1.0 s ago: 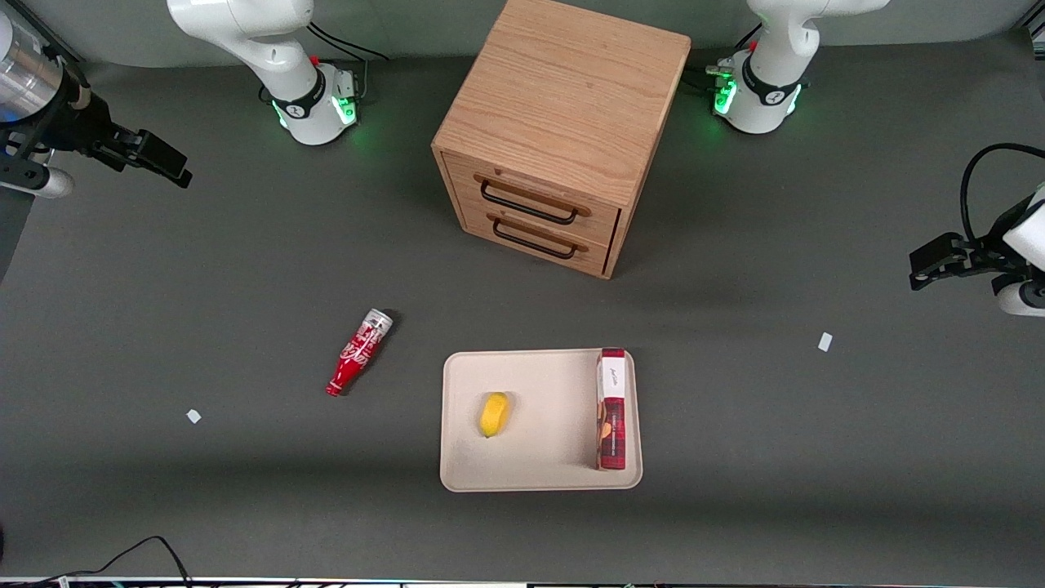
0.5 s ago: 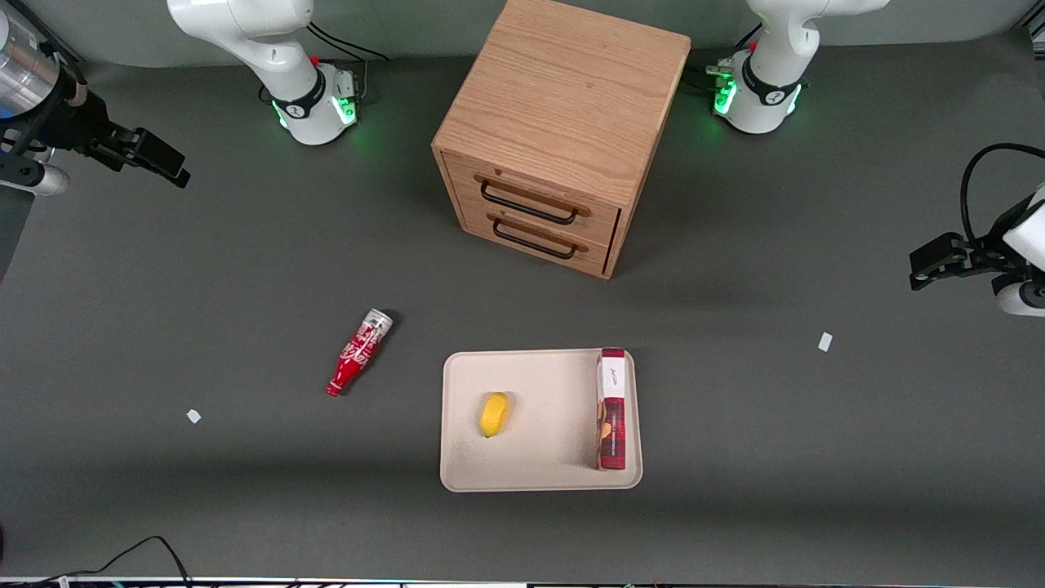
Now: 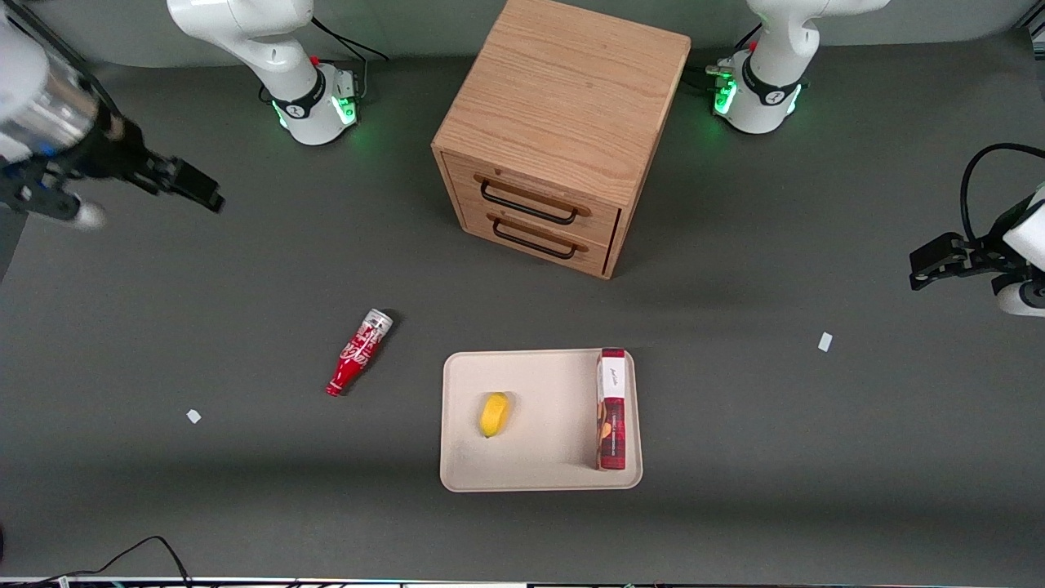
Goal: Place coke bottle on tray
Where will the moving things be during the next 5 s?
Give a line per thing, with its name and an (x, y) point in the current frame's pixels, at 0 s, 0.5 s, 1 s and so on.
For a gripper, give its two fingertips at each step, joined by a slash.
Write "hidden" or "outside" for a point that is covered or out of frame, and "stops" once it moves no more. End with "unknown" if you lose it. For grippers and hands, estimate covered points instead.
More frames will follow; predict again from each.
red coke bottle: (361, 351) (361, 351) (361, 351) (361, 351) (377, 361) (393, 372) (436, 392) (455, 403) (460, 406) stops
left gripper: (219, 209)/(220, 196) (268, 257)/(265, 243) (318, 305)/(309, 291) (367, 353)/(353, 338) (388, 359)/(377, 346) (408, 364)/(400, 351) (455, 383)/(449, 374) (474, 394)/(469, 385) (447, 385)/(444, 374) (387, 359)/(386, 347) (326, 334)/(328, 320)

